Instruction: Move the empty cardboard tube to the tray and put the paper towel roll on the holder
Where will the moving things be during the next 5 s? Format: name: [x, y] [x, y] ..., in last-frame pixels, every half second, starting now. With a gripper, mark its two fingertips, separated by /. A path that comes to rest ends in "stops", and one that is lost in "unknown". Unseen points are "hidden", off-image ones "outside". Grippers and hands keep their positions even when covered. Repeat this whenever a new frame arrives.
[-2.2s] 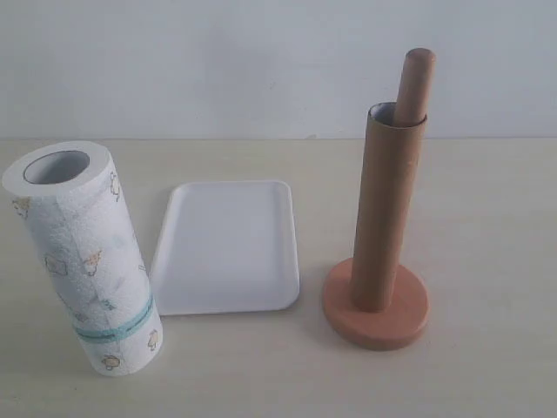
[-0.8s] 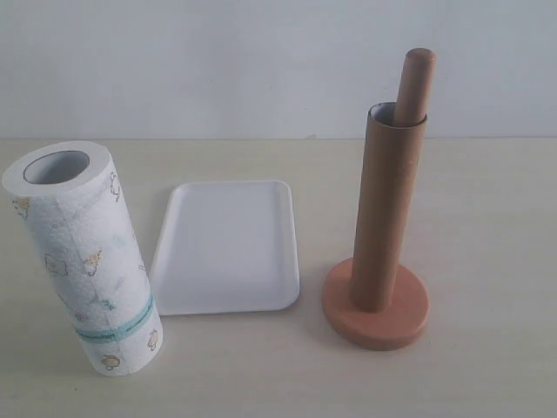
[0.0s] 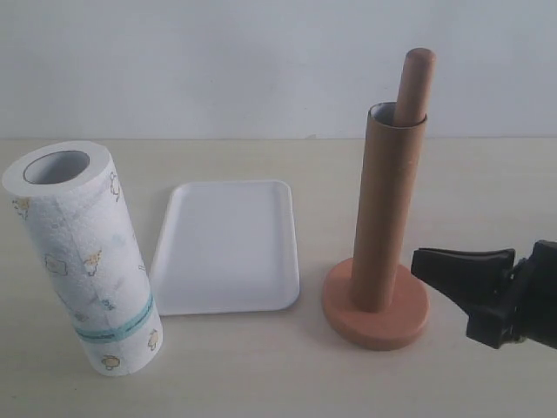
brown cardboard tube: [385, 207] [385, 207] [385, 207] [385, 207] [385, 207] [388, 206] [396, 188] [410, 144] hidden hidden hidden
robot's right gripper: [414, 260]/[414, 260] [394, 258]/[449, 226] [406, 234]/[453, 206] [368, 224]/[426, 185] [361, 214]/[422, 186] [352, 235]/[406, 210] [362, 225]/[396, 208] [363, 198]/[398, 180] [452, 25]/[505, 4] outside outside

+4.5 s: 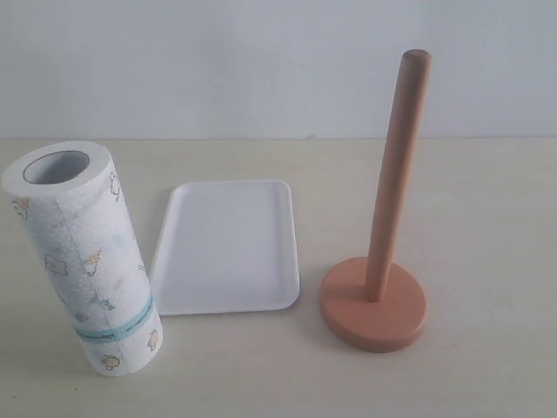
brown cardboard tube: hidden hidden hidden hidden hidden hidden hidden hidden [264, 2] [191, 44] [184, 97]
robot's right gripper: outside outside outside outside outside outside outside outside outside outside [151, 90]/[206, 88]

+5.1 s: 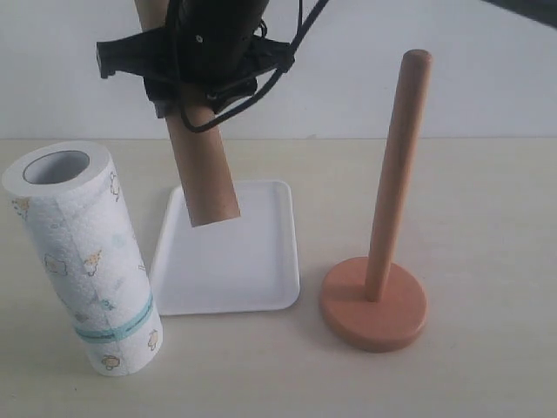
brown cardboard tube: [187, 108] [205, 153] [214, 172] [219, 194] [223, 216] [226, 229] [226, 230] [229, 233] stops
robot's right gripper: [159, 114]/[210, 111] [180, 157]/[226, 153] [189, 173]/[232, 171] [204, 184]/[246, 182] [201, 200]/[242, 198] [200, 211]/[239, 208] [200, 212]/[239, 210] [205, 226]/[243, 224] [204, 224]/[253, 224] [190, 171]/[248, 172] [203, 129]/[269, 130]

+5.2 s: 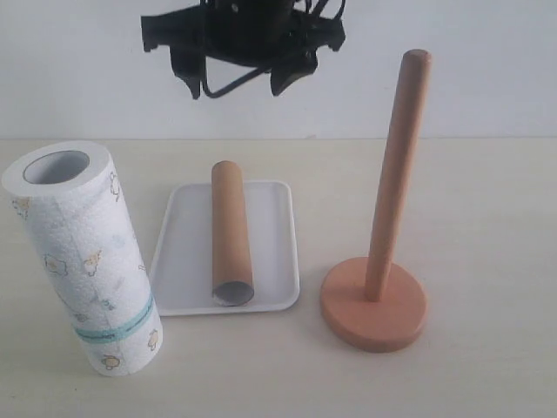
robot's right gripper: [196, 93]/[269, 91] outside outside outside [347, 59]/[348, 59] [382, 283]/[382, 283] outside outside outside outside outside

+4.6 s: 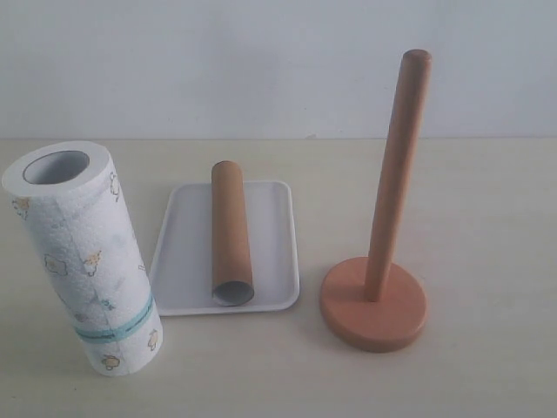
printed paper towel roll: [87, 257] [87, 257] [87, 257] [87, 257] [87, 257] [87, 257] [87, 257] [87, 256] [84, 251] [82, 246] [77, 186]
robot's left gripper: outside outside outside outside outside outside/[30, 266] [1, 252]/[78, 283] [38, 240]/[111, 269] [72, 241]/[137, 269] [87, 234]/[136, 253] [81, 184]/[131, 201]

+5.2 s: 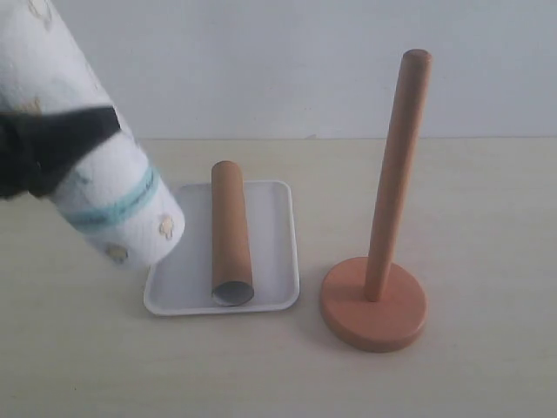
printed paper towel roll: [74, 129] [130, 63] [218, 35] [328, 33] [410, 33] [405, 52] [416, 82] [421, 111] [419, 139] [412, 167] [405, 196]
robot's left gripper: [65, 105]/[113, 116] outside outside outside outside outside [417, 13]/[489, 25] [420, 86]/[481, 108] [402, 128]/[457, 155] [397, 159]/[449, 189] [394, 185]/[443, 217]

